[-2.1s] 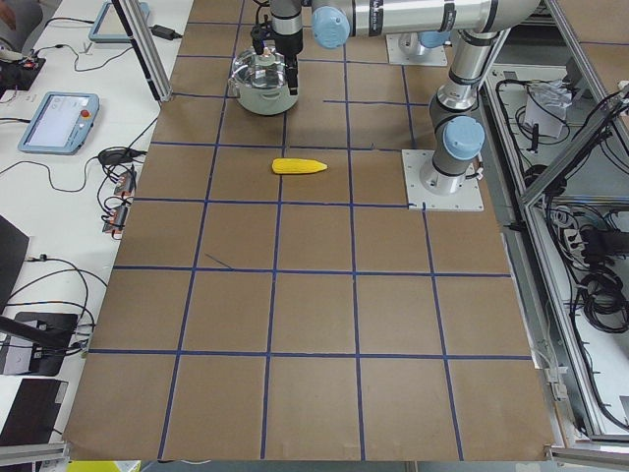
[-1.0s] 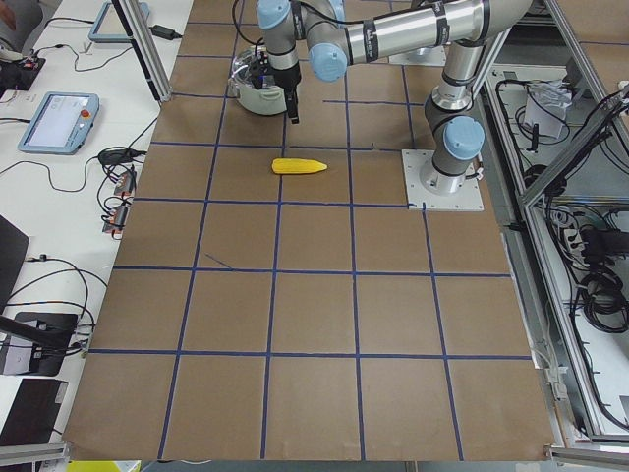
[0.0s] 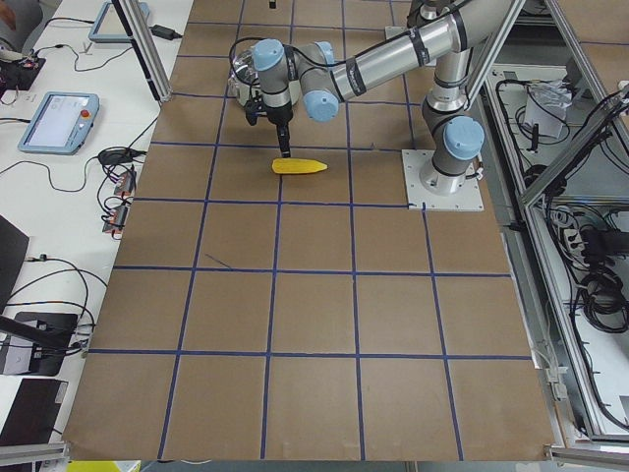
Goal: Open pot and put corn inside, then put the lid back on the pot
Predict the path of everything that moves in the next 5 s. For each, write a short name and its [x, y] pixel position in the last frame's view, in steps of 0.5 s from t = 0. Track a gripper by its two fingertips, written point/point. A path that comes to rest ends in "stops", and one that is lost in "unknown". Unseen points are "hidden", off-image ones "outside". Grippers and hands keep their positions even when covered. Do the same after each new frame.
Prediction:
yellow corn cob: [298, 166] [298, 166] [298, 166] [298, 166] [297, 166] [295, 162] [290, 152] [283, 116] [275, 92] [267, 74] [261, 60]
glass pot lid: [264, 66] [264, 66] [264, 66] [264, 66] [264, 65] [264, 61] [263, 44] [260, 24] hidden hidden hidden
robot's left gripper: [288, 157]/[287, 138] [295, 164]/[293, 146] [292, 169]/[290, 149] [293, 173]/[293, 154] [293, 175]/[294, 157] [290, 171]/[291, 163] [285, 159]/[285, 154] [276, 122]/[276, 117] [275, 90]/[274, 85] [262, 68]/[260, 64] [257, 66]/[255, 62]
robot's right gripper: [273, 13]/outside [268, 53]/[270, 38] [266, 65]/[269, 50] [265, 66]/[267, 53] [266, 66]/[267, 57] [264, 61]/[265, 53] [263, 45]/[264, 37] [259, 21]/[259, 14] [262, 16]/[262, 9] stops

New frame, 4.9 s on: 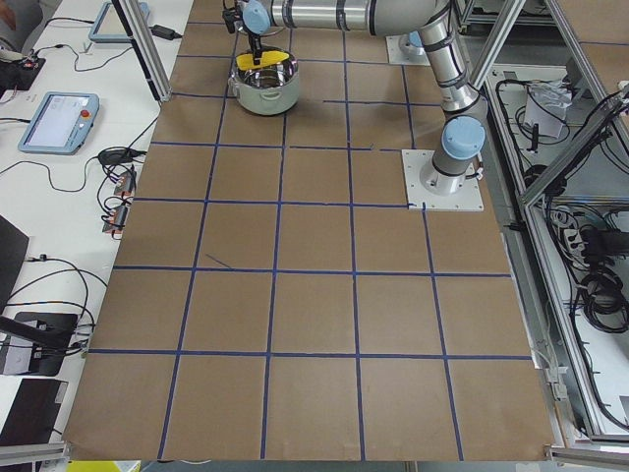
yellow corn cob: [261, 60] [261, 62] [261, 63] [264, 70] [266, 79] stops
glass pot lid: hidden hidden hidden hidden hidden hidden hidden [260, 37] [259, 45] [258, 52] [258, 59]
robot's left gripper: [257, 66]/[256, 62] [258, 69]/[257, 66] [257, 70]/[256, 66] [255, 70]/[254, 65] [255, 74]/[254, 59] [247, 80]/[247, 65] [255, 94]/[257, 77] [281, 106]/[281, 88] [290, 106]/[289, 87] stops
robot's right gripper: [262, 16]/[263, 10] [262, 16]/[262, 9] [261, 15]/[262, 8] [261, 15]/[262, 8] [261, 14]/[262, 7] [258, 6]/outside [259, 16]/[260, 8] [266, 43]/[267, 35] [264, 57]/[266, 49] [261, 58]/[262, 49] [259, 59]/[261, 51]

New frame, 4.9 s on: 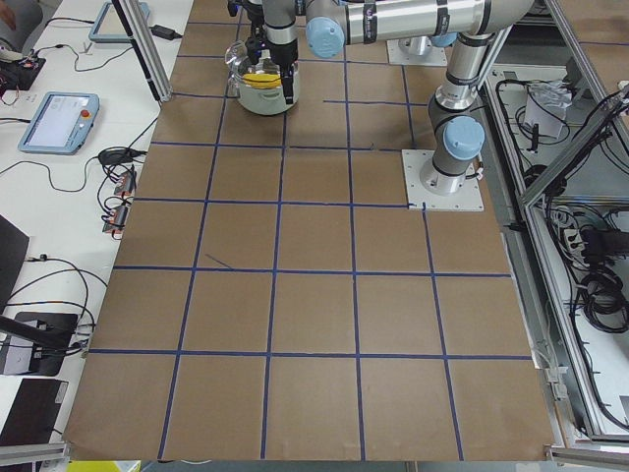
robot's right gripper: [260, 59]/[261, 50] [260, 61]/[262, 52] [261, 62]/[262, 54] [263, 63]/[264, 54] [264, 64]/[265, 56] [265, 64]/[266, 56] [265, 64]/[267, 56] [264, 65]/[266, 52] [264, 48]/[265, 33] [278, 5]/outside outside

